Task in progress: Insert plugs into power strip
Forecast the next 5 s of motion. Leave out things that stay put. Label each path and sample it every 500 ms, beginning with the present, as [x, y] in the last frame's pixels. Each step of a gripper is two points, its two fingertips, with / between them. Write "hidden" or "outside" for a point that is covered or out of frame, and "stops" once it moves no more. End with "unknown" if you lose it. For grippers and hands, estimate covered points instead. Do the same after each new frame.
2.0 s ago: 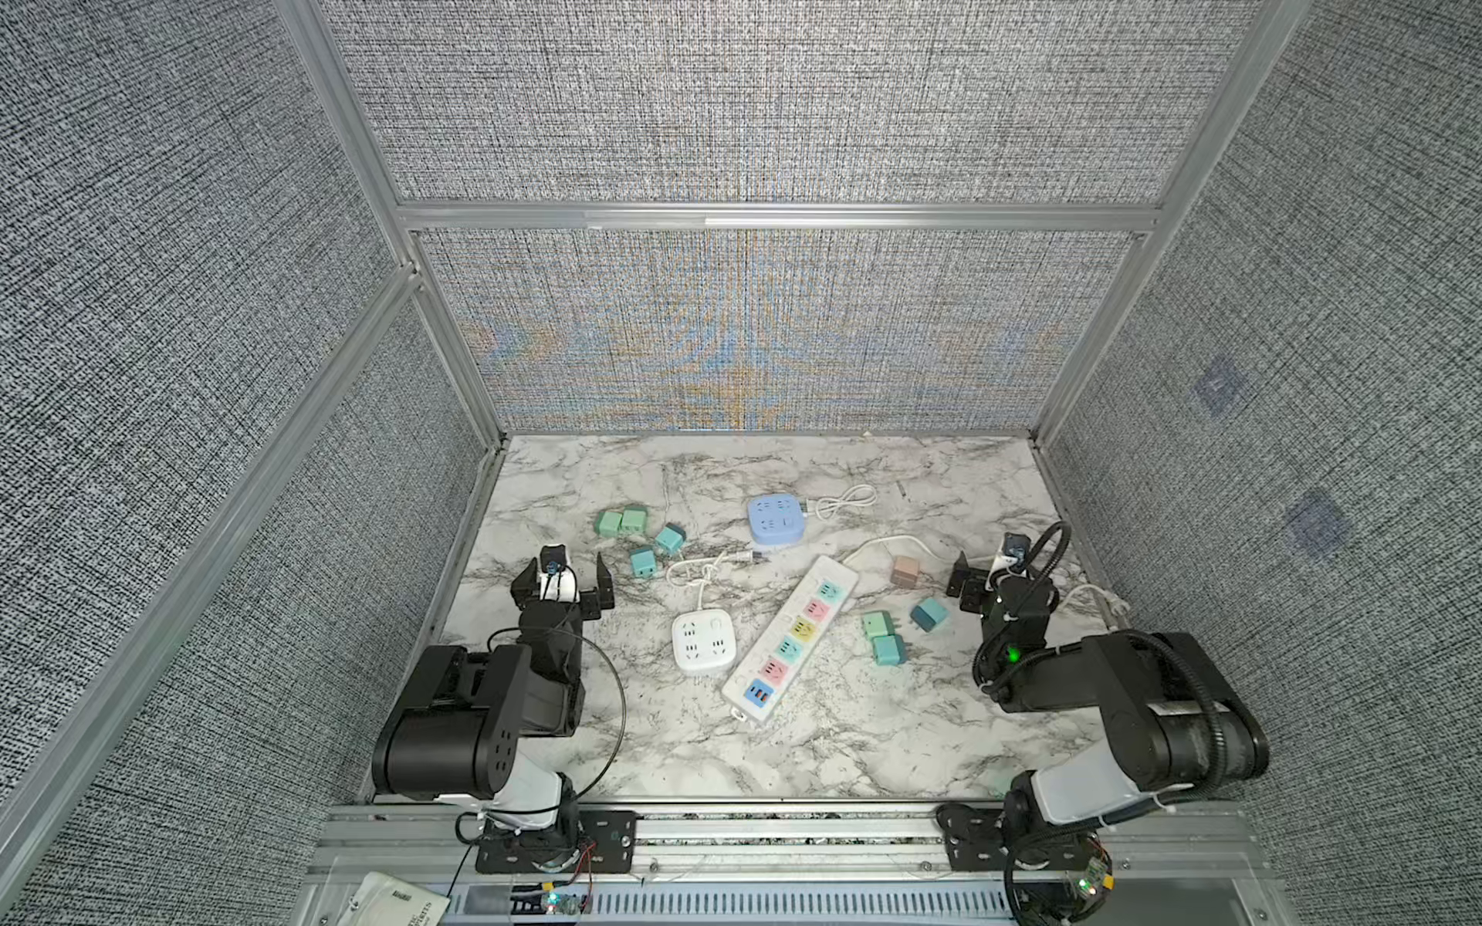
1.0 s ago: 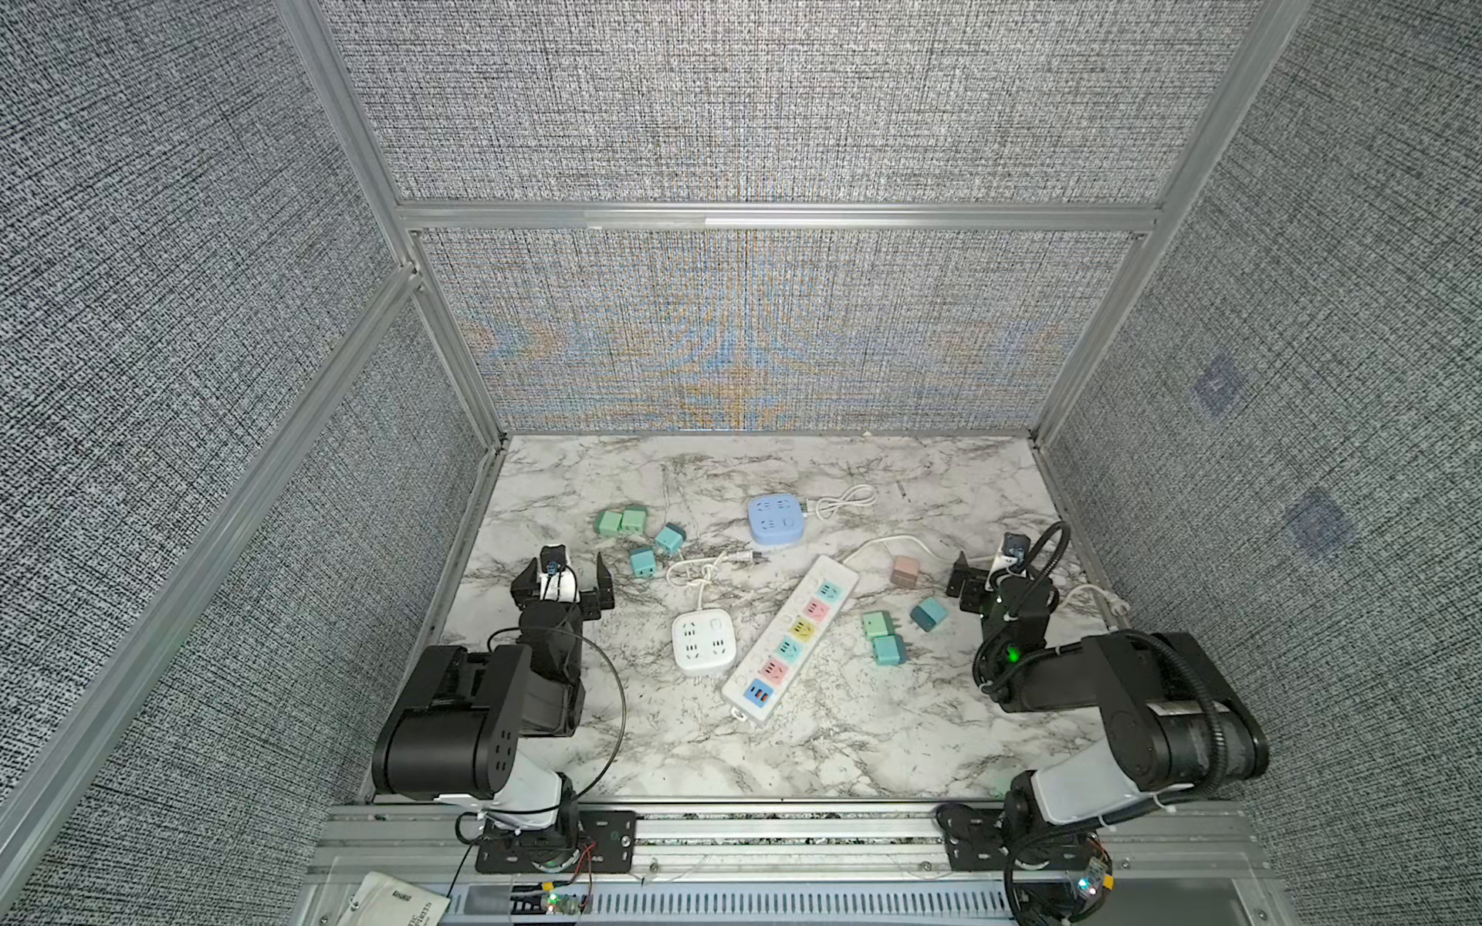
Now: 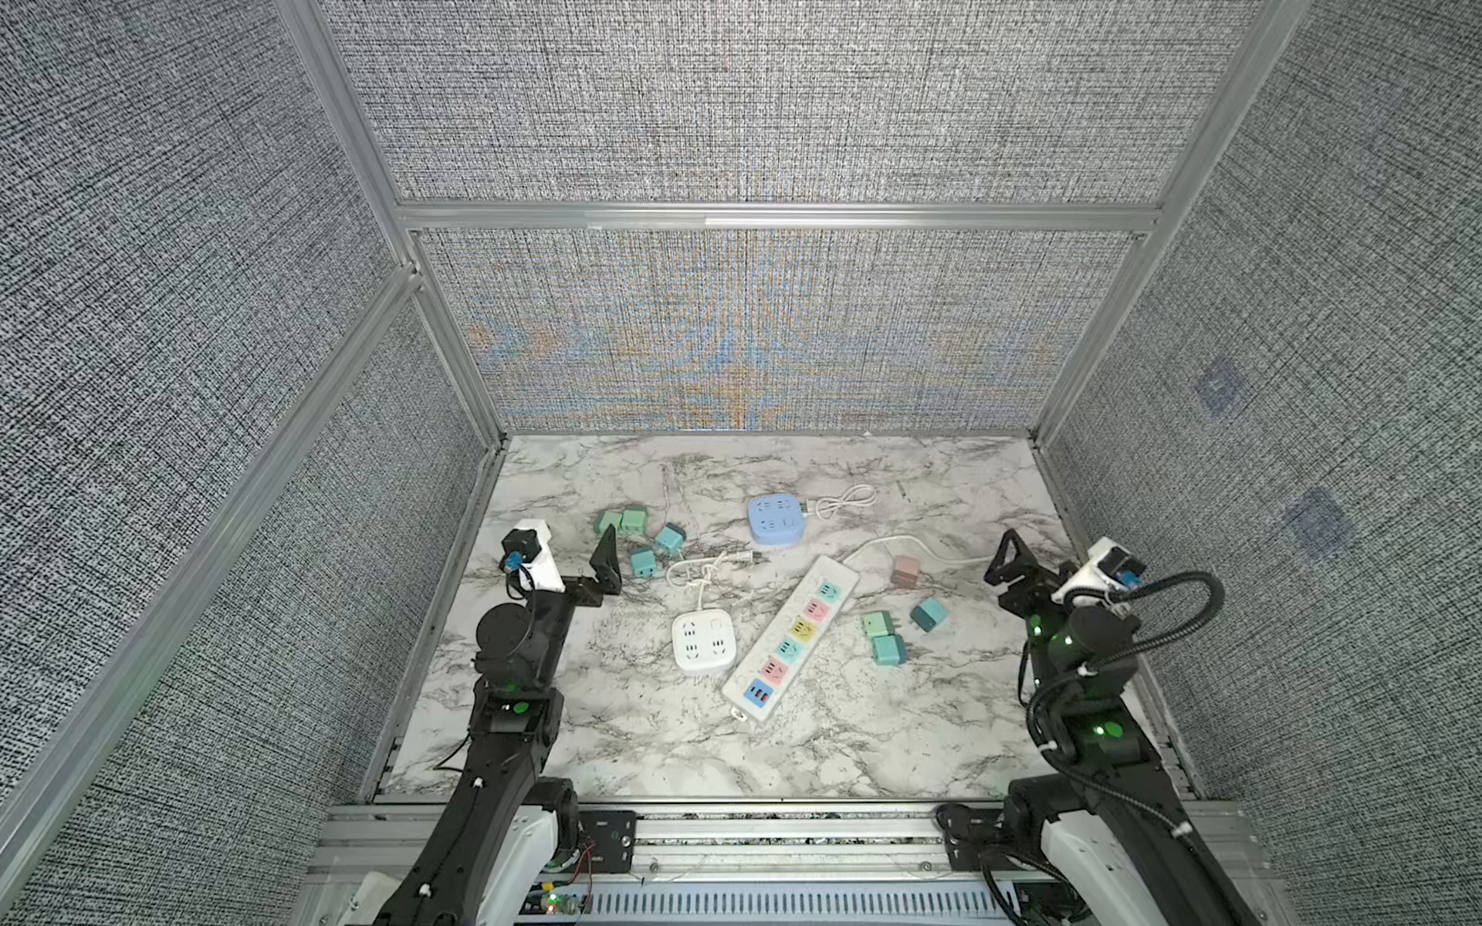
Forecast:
white square socket: [704, 641] [704, 641] [704, 641] [704, 641] [704, 641] [703, 640] [700, 635] [699, 634] [699, 634] [697, 623] [679, 608]
left gripper: [542, 528]/[611, 523] [575, 574]/[620, 563] [624, 609]/[656, 601] [684, 637]/[712, 637] [735, 660]/[759, 670] [745, 658]/[766, 680] [740, 638]/[763, 663] [727, 676]/[746, 694] [762, 671]/[780, 694] [739, 637]/[760, 662] [742, 605]/[763, 634]
right gripper: [1010, 528]/[1065, 563] [925, 548]/[963, 549] [875, 557]/[901, 543] [847, 560]/[868, 541] [824, 567]/[841, 545] [827, 581]/[843, 563] [840, 558]/[856, 539] [838, 519]/[852, 498] [822, 549]/[838, 526] [815, 565]/[834, 546] [827, 528]/[842, 507]

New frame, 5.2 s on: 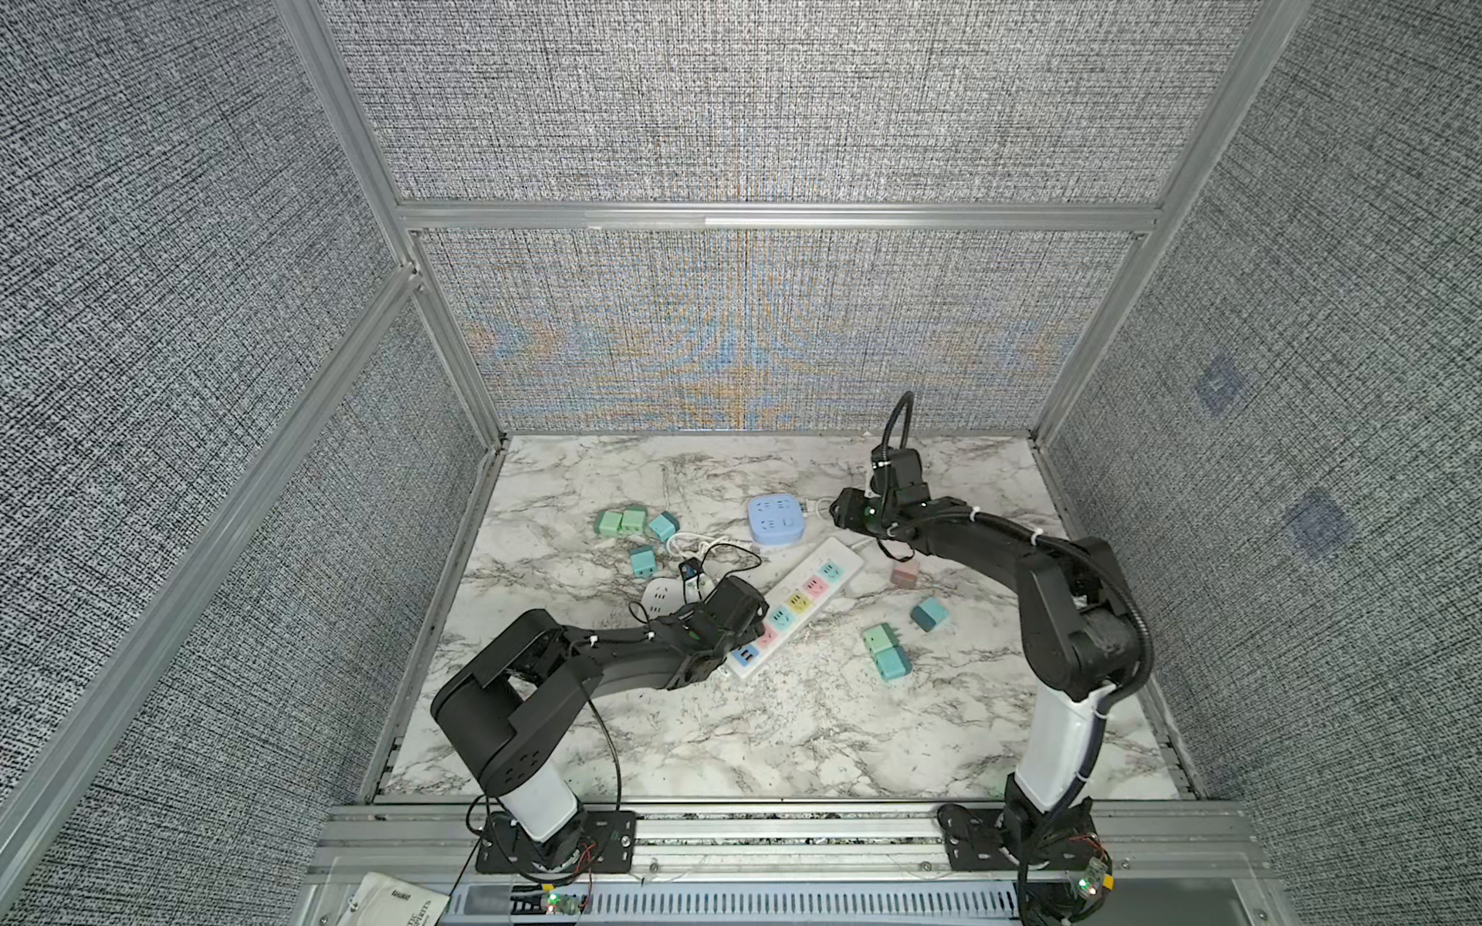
long white power strip: [794, 607] [787, 611] [761, 636] [758, 644] [769, 637] [778, 627] stops
pink plug: [905, 572] [905, 572] hidden hidden hidden hidden [919, 632] [919, 632] [919, 632] hidden hidden
left gripper: [743, 593]/[764, 623] [739, 588]/[762, 618] [702, 626]/[720, 653] [707, 629]/[721, 657] [726, 613]/[739, 642] [712, 607]/[732, 623] [665, 613]/[703, 603] [630, 622]/[677, 610] [595, 631]/[650, 618] [586, 640]/[644, 627] [590, 642]/[649, 631]
right gripper: [831, 514]/[845, 491] [822, 544]/[838, 521] [817, 588]/[834, 566] [820, 613]/[837, 591] [841, 616]/[851, 592] [877, 626]/[882, 600] [896, 690]/[906, 660] [873, 703]/[872, 671] [850, 715]/[838, 683] [865, 696]/[857, 662] [867, 687]/[873, 657]

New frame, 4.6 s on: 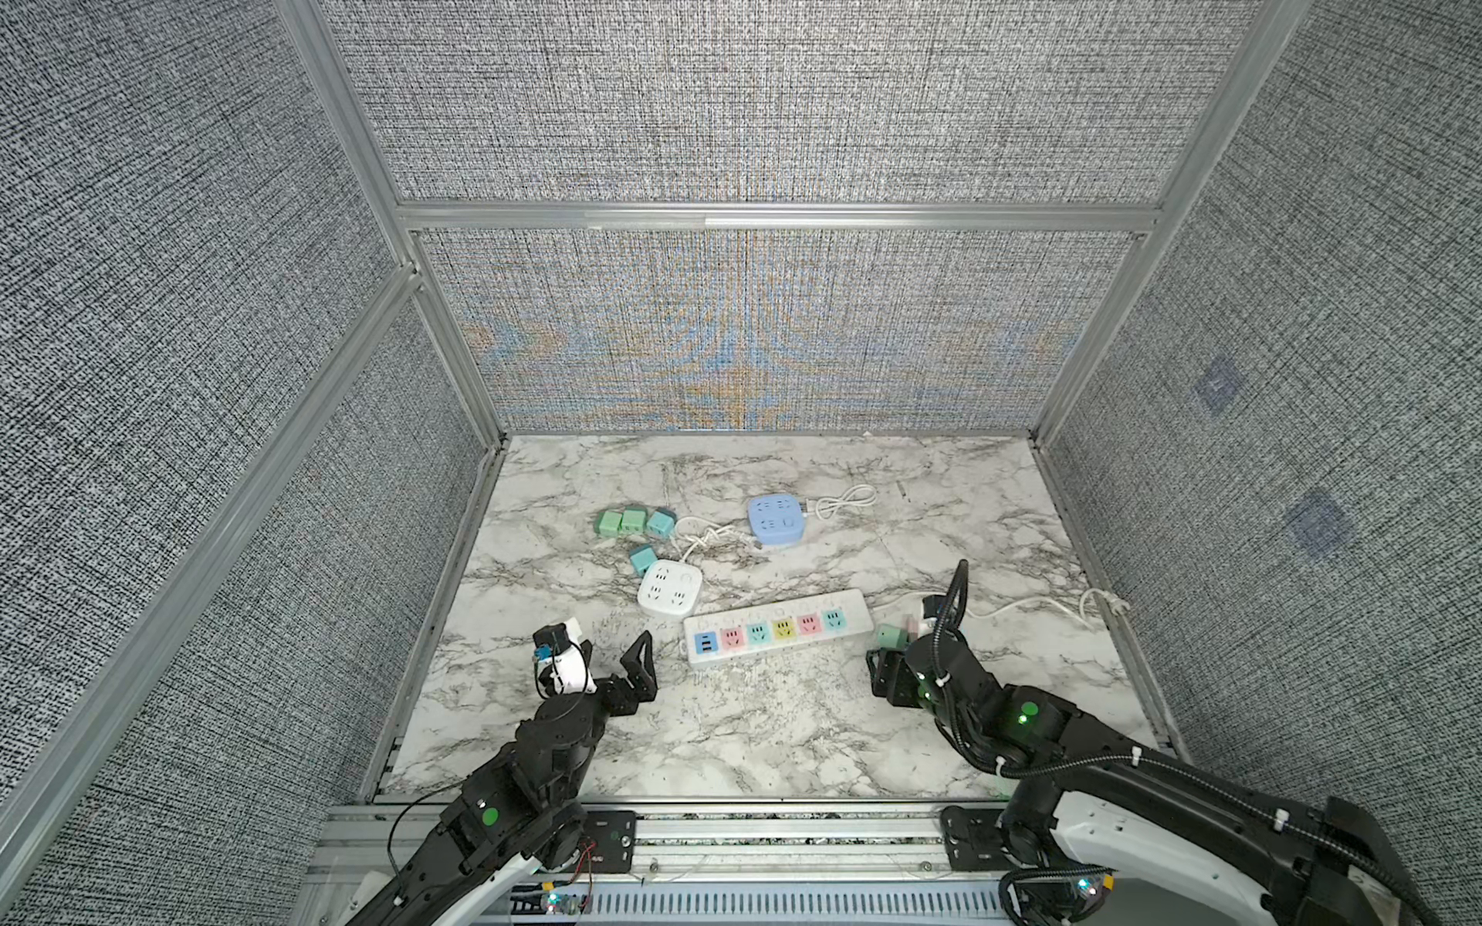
teal plug: hidden hidden [875, 662] [872, 660] [868, 658] [864, 656] [852, 659] [834, 666] [820, 673] [817, 673] [803, 653]
left gripper: [588, 641]/[646, 630] [590, 642]/[649, 632] [592, 643]/[652, 634] [597, 637]/[655, 631] [601, 630]/[659, 626] [606, 622]/[662, 621] [684, 633]/[731, 649] [774, 649]/[809, 684] [802, 656]/[827, 688] [813, 657]/[830, 679] [802, 641]/[822, 654]
right gripper: [873, 688]/[868, 653] [866, 686]/[875, 658] [858, 685]/[881, 663] [854, 679]/[881, 661] [851, 671]/[879, 656] [848, 664]/[878, 651] [837, 669]/[866, 651] [821, 680]/[847, 654] [812, 685]/[828, 660] [812, 684]/[822, 660] [820, 682]/[863, 630]

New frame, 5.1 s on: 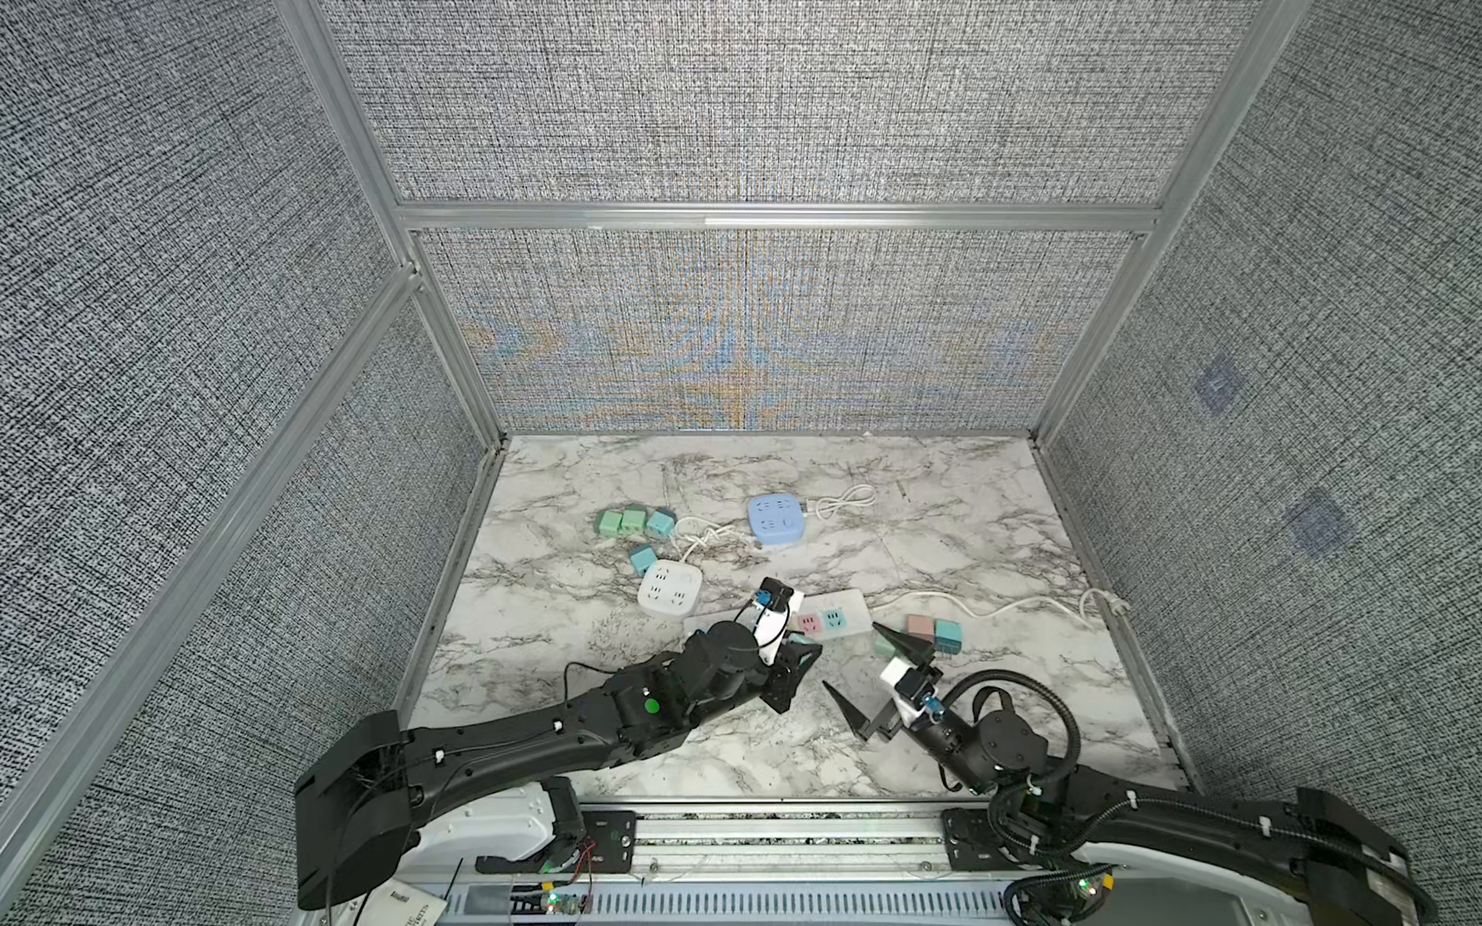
left gripper: [799, 637]/[820, 648] [755, 607]/[771, 611] [787, 595]/[792, 637] [822, 595]/[824, 623] [836, 590]/[838, 616] stops
right gripper: [822, 681]/[873, 623] [942, 588]/[1007, 609] [940, 620]/[952, 581] [935, 634]/[942, 586] stops

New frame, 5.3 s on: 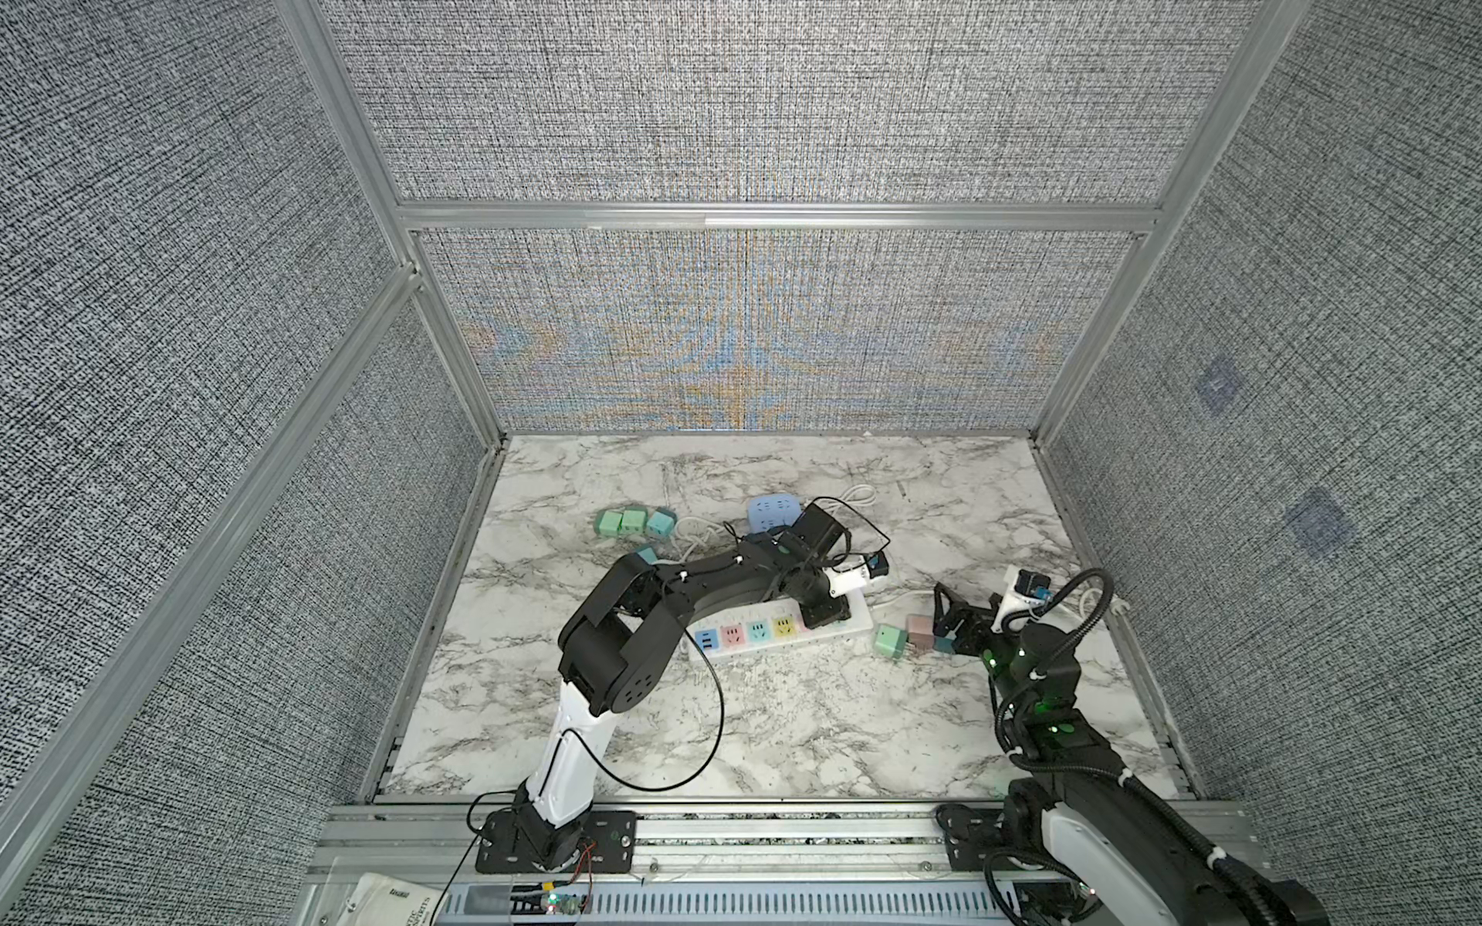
green plug: [889, 641] [889, 641] [889, 641] [889, 641] [889, 641] [889, 641] [889, 641] [883, 642] [869, 645] [858, 648] [848, 651]
left gripper: [843, 590]/[850, 613] [841, 585]/[851, 615] [829, 571]/[846, 603] [788, 553]/[818, 576] [743, 538]/[788, 552] [716, 524]/[778, 537] [698, 528]/[767, 546] [692, 532]/[761, 548] stops
right gripper: [935, 632]/[938, 583] [935, 632]/[938, 583] [935, 632]/[938, 583] [934, 632]/[936, 583] [930, 632]/[932, 583] [916, 650]/[912, 603] [892, 666]/[895, 636] [876, 651]/[901, 641] [850, 651]/[878, 641] [837, 653]/[867, 643] [826, 655]/[859, 646]

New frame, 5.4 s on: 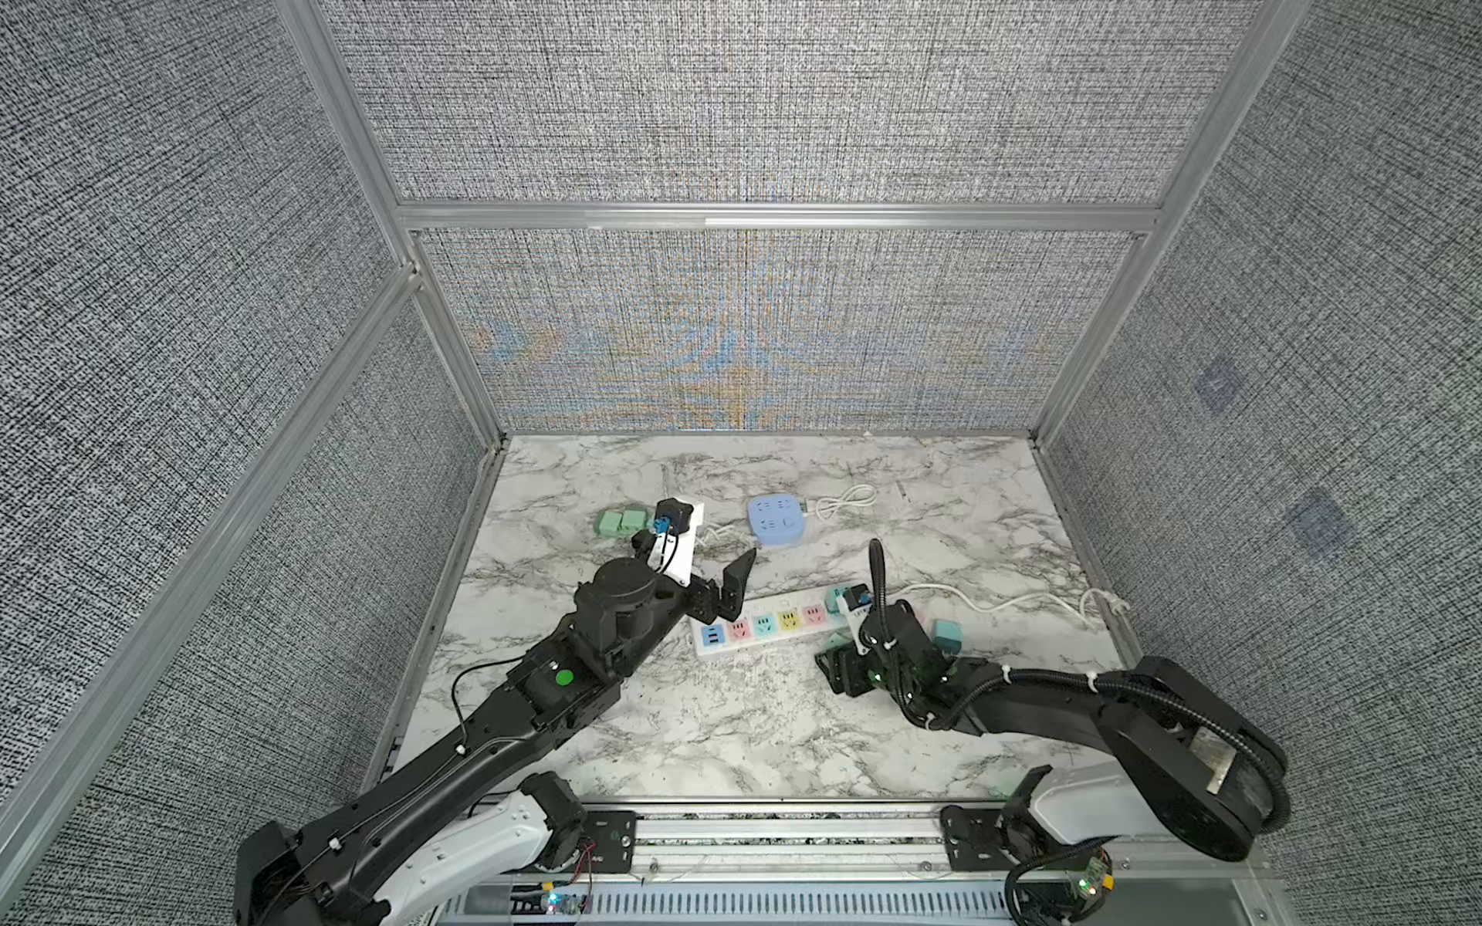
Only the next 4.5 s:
green plug: [841, 653] [834, 651] [831, 648] [832, 645] [841, 639] [849, 618] [835, 607] [828, 607] [820, 603] [813, 600]
left gripper: [685, 535]/[755, 549] [688, 532]/[760, 549] [688, 532]/[760, 549] [695, 537]/[763, 555] [720, 544]/[777, 569] [761, 553]/[803, 589] [786, 563]/[820, 602] [791, 567]/[822, 604] [798, 571]/[822, 604] [804, 574]/[822, 604]
right gripper: [817, 657]/[852, 648] [820, 662]/[848, 648] [820, 653]/[845, 644] [817, 652]/[846, 640] [824, 645]/[855, 631] [830, 623]/[863, 606] [817, 617]/[847, 592] [813, 622]/[836, 591] [808, 619]/[827, 587] [804, 616]/[820, 583]

